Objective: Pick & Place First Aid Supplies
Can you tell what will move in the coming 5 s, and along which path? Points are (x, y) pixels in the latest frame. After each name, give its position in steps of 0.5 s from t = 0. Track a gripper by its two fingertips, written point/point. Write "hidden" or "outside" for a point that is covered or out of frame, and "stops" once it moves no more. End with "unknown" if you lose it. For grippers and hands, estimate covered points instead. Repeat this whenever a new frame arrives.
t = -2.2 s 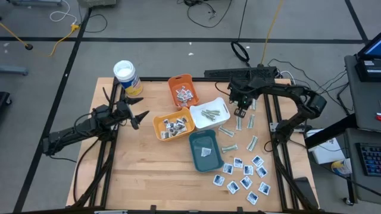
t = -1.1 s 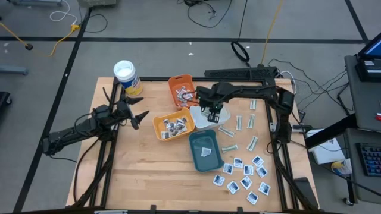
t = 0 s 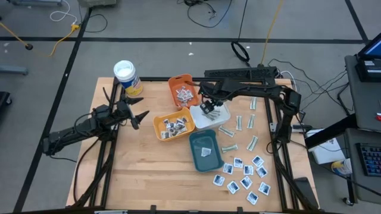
robot's right gripper: (210, 103)/(218, 98) (219, 97)/(229, 95) (242, 96)/(251, 96) (250, 98)/(259, 100) (248, 102)/(257, 104) (250, 104)/(252, 104) (250, 102)/(250, 102) (248, 98)/(248, 98) (232, 103)/(232, 103) (217, 108)/(217, 108) (211, 111)/(211, 111)

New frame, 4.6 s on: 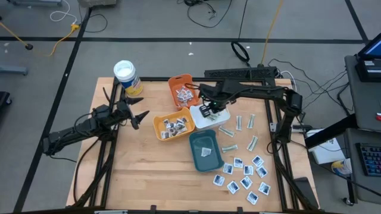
green stick packet: (251, 121) (251, 121) (251, 121) (251, 121) (251, 121) (251, 121) (251, 121) (246, 117) (238, 111) (223, 107) (210, 109)
robot's right gripper: (214, 108)/(214, 108) (211, 112)/(211, 112) (207, 113)/(211, 111) (211, 109)/(218, 106) (234, 114)/(241, 114) (248, 115)/(255, 115) (247, 119)/(253, 119) (250, 118)/(251, 118) (248, 113)/(248, 113) (223, 104)/(223, 104) (214, 107)/(214, 107)

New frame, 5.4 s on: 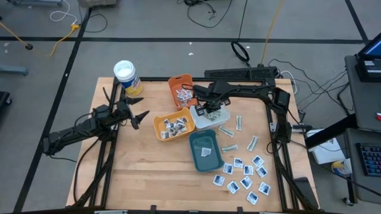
green stick packet: (239, 123) (239, 123) (239, 123) (239, 123) (239, 123) (239, 122) (240, 117) (230, 115) (217, 114) (206, 113) (205, 113)
robot's right gripper: (210, 109)/(211, 108) (208, 105)/(214, 104) (223, 104)/(228, 103) (235, 110)/(240, 110) (235, 120)/(240, 120) (238, 122)/(240, 122) (241, 118)/(241, 118) (236, 107)/(236, 107) (213, 106)/(214, 106) (210, 110)/(210, 110) (207, 107)/(214, 105)

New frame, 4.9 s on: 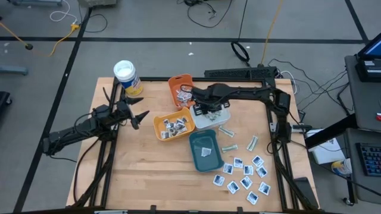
green stick packet: (252, 143) (252, 143) (252, 143) hidden hidden hidden hidden hidden (215, 119) (202, 117) (202, 119)
robot's right gripper: (207, 108)/(213, 107) (218, 110)/(227, 109) (238, 127)/(247, 128) (245, 138)/(254, 138) (245, 142)/(254, 143) (244, 145)/(249, 145) (253, 137)/(253, 137) (238, 126)/(238, 126) (217, 112)/(217, 112) (208, 114)/(208, 114) (205, 111)/(210, 108)

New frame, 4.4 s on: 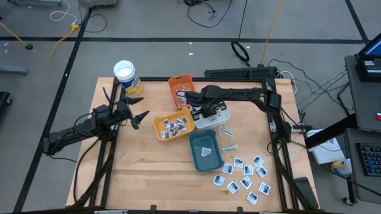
robot's right gripper: (208, 113)/(208, 113) (206, 113)/(209, 111) (204, 117)/(210, 110) (218, 126)/(224, 119) (226, 132)/(232, 126) (223, 135)/(228, 128) (226, 135)/(226, 135) (226, 130)/(226, 130) (217, 118)/(217, 118) (211, 115)/(211, 115) (206, 116)/(209, 114)

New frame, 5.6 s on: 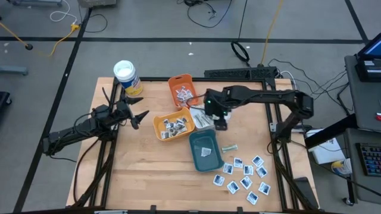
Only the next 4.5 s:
robot's right gripper: (213, 121)/(212, 111) (231, 138)/(228, 128) (233, 150)/(230, 140) (231, 152)/(229, 145) (230, 148)/(230, 148) (231, 144)/(231, 144) (220, 118)/(220, 118) (213, 111)/(213, 111) (207, 113)/(207, 113) (205, 114)/(210, 108)

